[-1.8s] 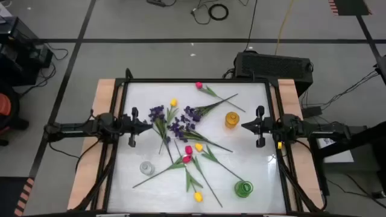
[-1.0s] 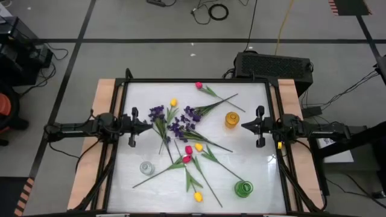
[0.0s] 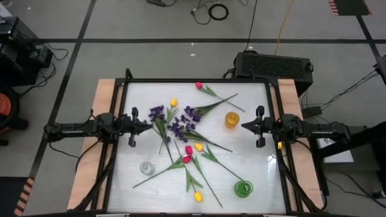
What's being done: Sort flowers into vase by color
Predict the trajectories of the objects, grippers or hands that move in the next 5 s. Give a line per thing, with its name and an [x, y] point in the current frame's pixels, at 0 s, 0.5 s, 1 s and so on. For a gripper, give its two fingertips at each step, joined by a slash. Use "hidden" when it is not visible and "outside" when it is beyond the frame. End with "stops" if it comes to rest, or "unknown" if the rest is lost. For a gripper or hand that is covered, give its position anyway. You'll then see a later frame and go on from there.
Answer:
robot's right gripper: [241, 125]/[241, 125] [241, 125]/[241, 125] [241, 125]/[241, 125] [241, 125]/[241, 125] [241, 125]/[241, 125] [241, 125]/[241, 125] [241, 125]/[241, 125] [246, 117]/[246, 117] [252, 97]/[252, 97] [226, 107]/[226, 107] [222, 111]/[222, 111]

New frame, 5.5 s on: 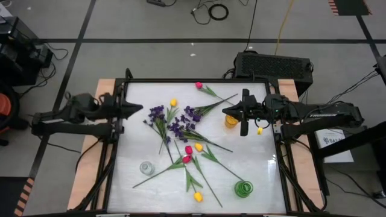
robot's left gripper: [144, 107]/[144, 107] [164, 114]/[164, 114] [173, 117]/[173, 117] [173, 117]/[173, 117] [175, 116]/[176, 118] stops
robot's right gripper: [222, 111]/[222, 111] [221, 111]/[221, 111] [208, 108]/[208, 108] [204, 109]/[204, 109] [209, 97]/[209, 97] [203, 84]/[203, 84] [204, 91]/[207, 89] [206, 91]/[211, 87] [208, 96]/[212, 91] [209, 94]/[211, 93] [207, 90]/[207, 90]

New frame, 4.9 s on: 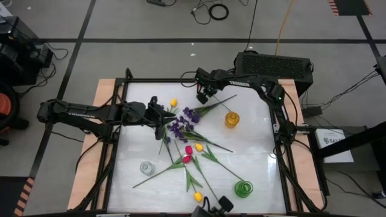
pink tulip: [214, 97] [222, 104] [229, 110] [236, 117] [236, 125] [226, 132] [218, 137] [216, 133] [214, 129] [216, 129] [220, 129]
robot's left gripper: [176, 115]/[176, 118] [176, 115]/[176, 118] [176, 115]/[176, 118] [183, 123]/[183, 126] [202, 134]/[202, 141] [217, 148]/[214, 162] [221, 151]/[218, 166] [221, 151]/[219, 163] [222, 151]/[221, 153] stops
robot's right gripper: [208, 92]/[208, 92] [203, 75]/[203, 75] [226, 86]/[226, 86] [237, 124]/[237, 124] [233, 128]/[233, 128] [225, 139]/[225, 139] [218, 138]/[218, 138] [216, 131]/[216, 131] [215, 131]/[215, 131] [216, 137]/[216, 132] [221, 138]/[223, 127]

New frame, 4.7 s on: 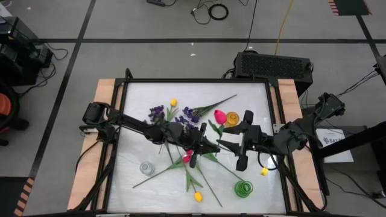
pink tulip: [218, 129] [221, 128] [222, 129] [236, 134] [247, 141] [253, 150] [258, 158] [255, 165] [253, 172] [251, 178] [248, 180]
robot's left gripper: [220, 151]/[220, 152] [219, 152]/[219, 152] [219, 152]/[219, 152] [217, 156]/[215, 164] [213, 154]/[210, 165] [207, 169]/[205, 181] stops
robot's right gripper: [217, 140]/[219, 130] [222, 136]/[224, 128] [222, 135]/[222, 132] [229, 142]/[229, 142] [254, 142]/[254, 142] [261, 157]/[261, 157] [259, 161]/[259, 161] [258, 166]/[258, 166] [256, 174]/[256, 174] [254, 179]/[254, 179] [256, 186]/[255, 181]

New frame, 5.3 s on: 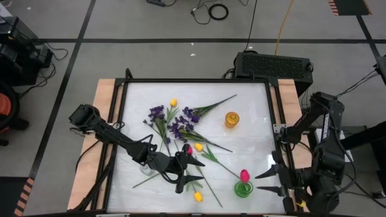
pink tulip: [167, 169] [167, 169] [167, 169] [167, 169] [167, 169] [167, 169] [167, 169] [167, 169] [168, 168] [168, 165] [163, 160]
robot's left gripper: [205, 167]/[204, 179] [203, 171]/[201, 184] [195, 170]/[194, 182] [181, 155]/[183, 165] [182, 158]/[184, 168] [181, 161]/[183, 171] [175, 161]/[176, 171] [170, 163]/[171, 172] [169, 163]/[170, 168] [172, 165]/[172, 166] [172, 158]/[172, 159]
robot's right gripper: [258, 187]/[256, 179] [263, 177]/[261, 168] [265, 147]/[265, 141] [255, 138]/[256, 135] [255, 136]/[256, 133] [254, 138]/[255, 135] [254, 141]/[254, 138] stops

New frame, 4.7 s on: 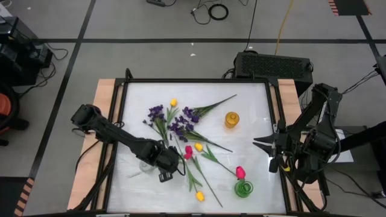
pink tulip: [165, 164] [163, 157] [159, 145] [159, 128] [188, 120] [220, 122] [236, 122] [239, 124] [241, 125] [243, 127] [261, 129]
robot's left gripper: [169, 162]/[169, 163] [169, 155]/[169, 156] [156, 144]/[156, 144] [162, 124]/[162, 124] [184, 119]/[184, 119] [223, 120]/[223, 120] [238, 124]/[238, 124] [240, 127]/[240, 127] [241, 128]/[241, 128] [240, 127]/[239, 132] [224, 142]/[222, 155]
robot's right gripper: [253, 142]/[254, 140] [253, 143]/[254, 140] [253, 143]/[254, 140] [253, 143]/[253, 140] [254, 137]/[255, 135] [257, 127]/[259, 124] [243, 132]/[245, 124] [236, 129]/[237, 120] [235, 130]/[236, 124] [237, 132]/[237, 131] [255, 139]/[255, 139]

